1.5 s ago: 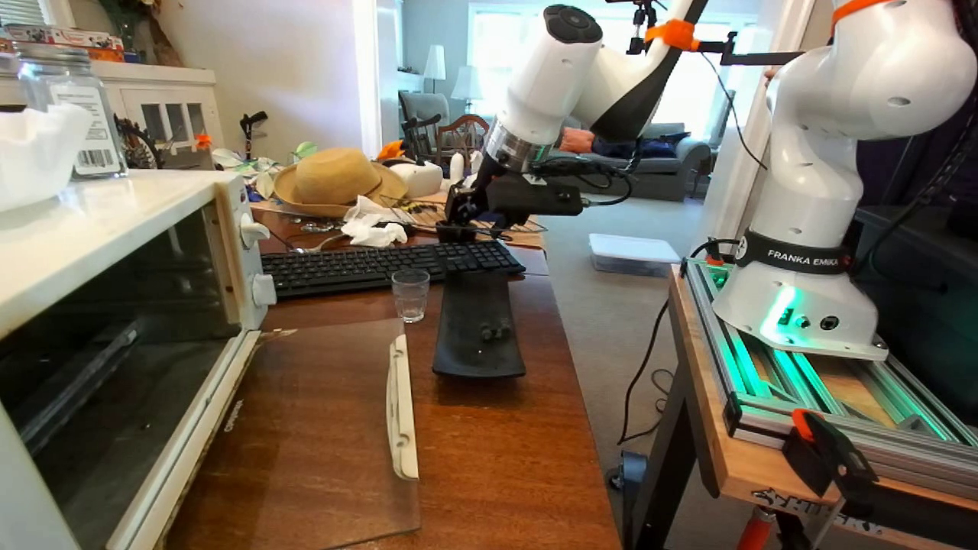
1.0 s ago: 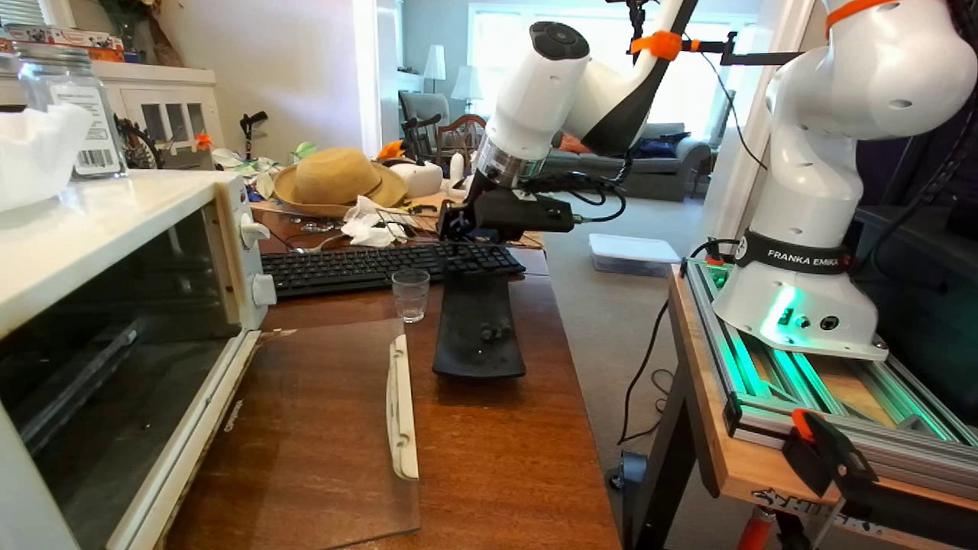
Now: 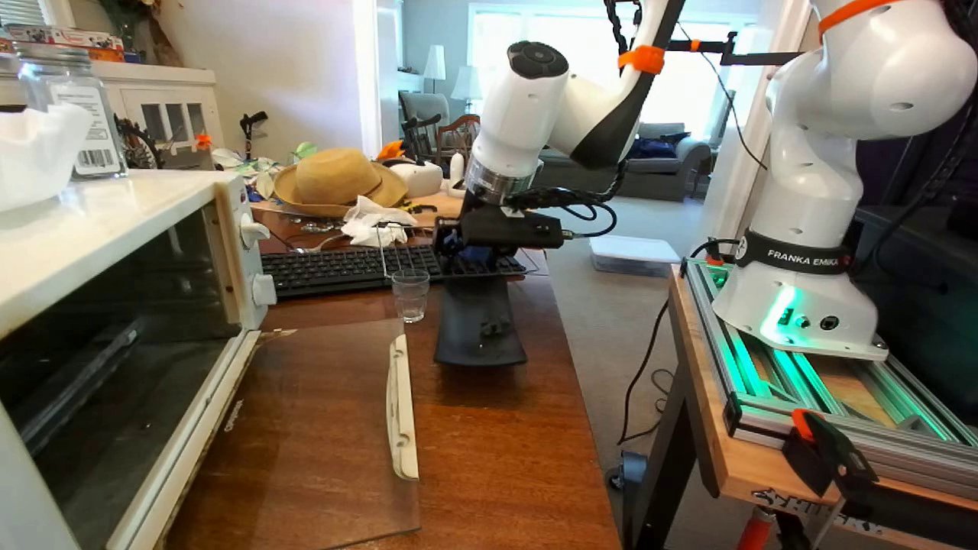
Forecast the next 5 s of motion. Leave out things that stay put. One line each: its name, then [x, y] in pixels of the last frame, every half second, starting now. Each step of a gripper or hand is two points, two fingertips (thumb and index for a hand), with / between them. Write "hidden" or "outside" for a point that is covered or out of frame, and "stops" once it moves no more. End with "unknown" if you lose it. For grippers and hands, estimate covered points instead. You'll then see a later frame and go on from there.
human hand: outside outside [793, 6]/[811, 18] [807, 10]/[827, 13] [802, 1]/[819, 3] [791, 4]/[810, 14] [780, 50]/[791, 58] [770, 67]/[779, 73] [747, 72]/[763, 79] outside outside
gripper: [484, 269]/[447, 269] [487, 261]/[439, 259] [498, 229]/[449, 226] [511, 184]/[466, 192] [496, 153]/[464, 178] [433, 74]/[410, 108] [418, 59]/[396, 93] [353, 2]/[340, 39] outside/[335, 9] [339, 36]/[344, 53] [316, 29]/[327, 57]

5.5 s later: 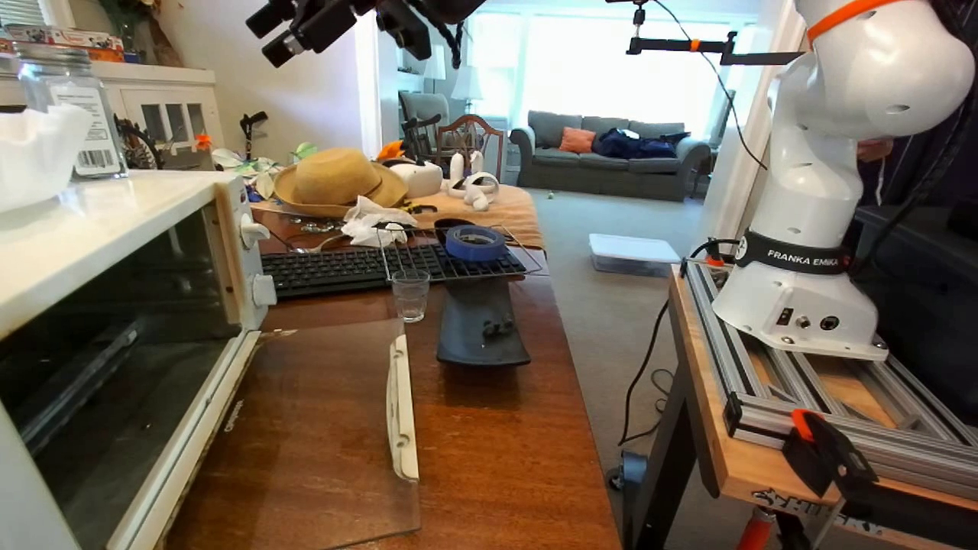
glass jar with barcode label: [73, 113] [73, 113] [73, 113] [73, 113] [73, 113] [73, 113] [73, 113] [55, 115] [40, 116] stops
gripper: [251, 33]/[269, 62] [156, 60]/[182, 96] [88, 23]/[113, 62] [102, 34]/[127, 65] [114, 52]/[139, 81] [119, 80]/[147, 107] [100, 77]/[127, 102] [92, 105]/[111, 120] [90, 120]/[91, 120] [89, 65]/[89, 66] [98, 30]/[98, 30]

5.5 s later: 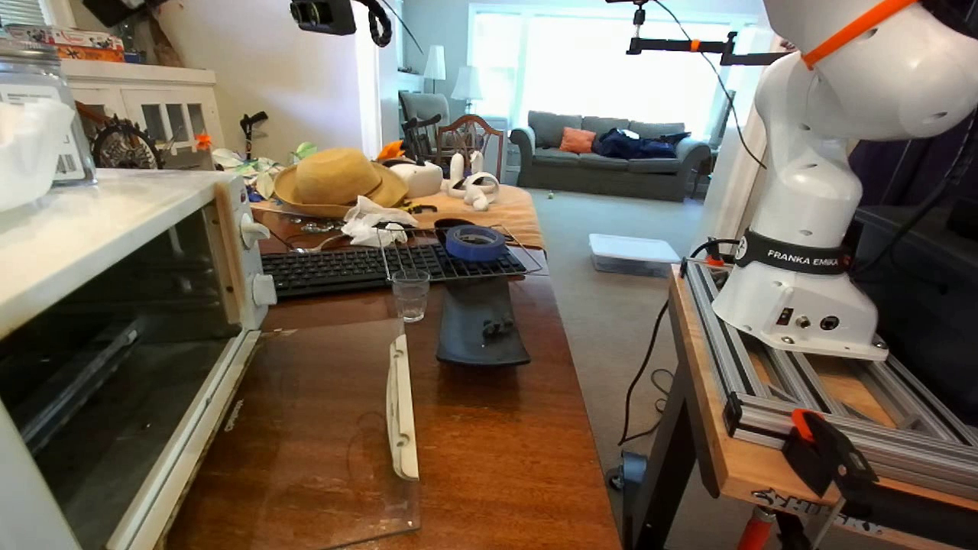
glass jar with barcode label: [40, 116] [40, 116] [40, 116] [40, 116] [40, 116] [46, 103] [55, 86] [64, 68] [92, 15] [119, 40] [153, 59]
gripper: [97, 18]/[96, 19] [111, 25]/[115, 26] [128, 75]/[148, 81] [109, 113]/[131, 131] [71, 111]/[93, 135] [40, 120]/[54, 140] [23, 123]/[32, 137] [68, 79]/[67, 89] [98, 22]/[86, 26] [129, 47]/[103, 48] [163, 66]/[134, 66]

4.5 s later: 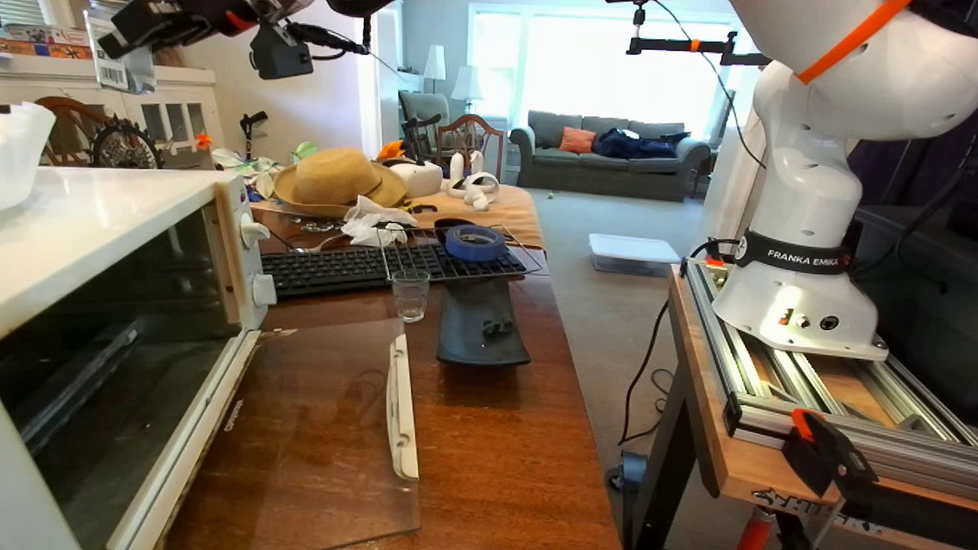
glass jar with barcode label: [121, 41] [155, 60] [212, 92] [281, 134] [307, 156] [313, 169] [296, 170] [279, 172] [269, 181] [266, 194] [267, 199]
gripper: [134, 51]/[108, 52] [163, 66]/[134, 66] [234, 97]/[208, 97] [299, 147]/[276, 145] [322, 166]/[299, 164] [338, 184]/[317, 184] [310, 180]/[289, 182] [290, 178]/[269, 182] [274, 179]/[251, 182] [270, 196]/[247, 199] [277, 205]/[254, 209]

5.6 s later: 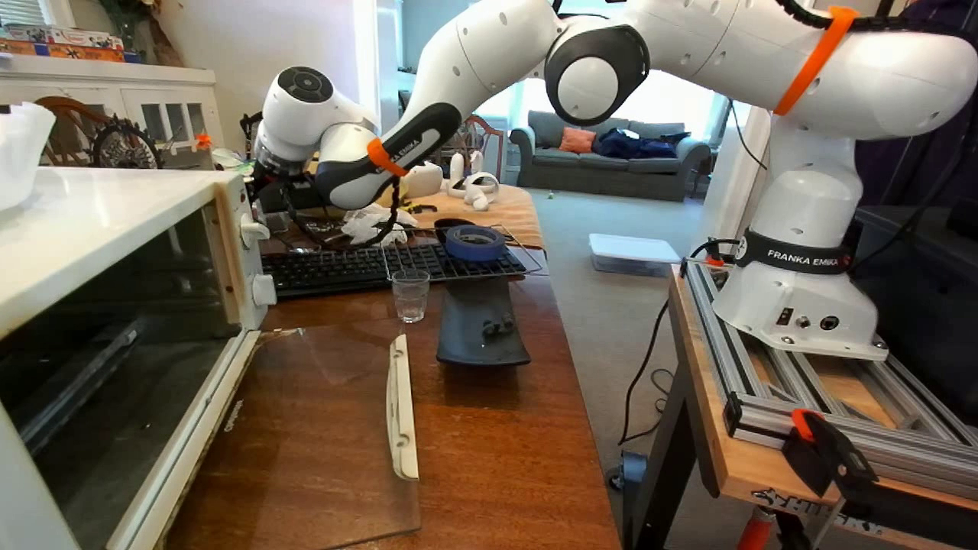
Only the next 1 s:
gripper: [282, 203]/[249, 207] [283, 190]/[236, 193] [279, 175]/[233, 182]

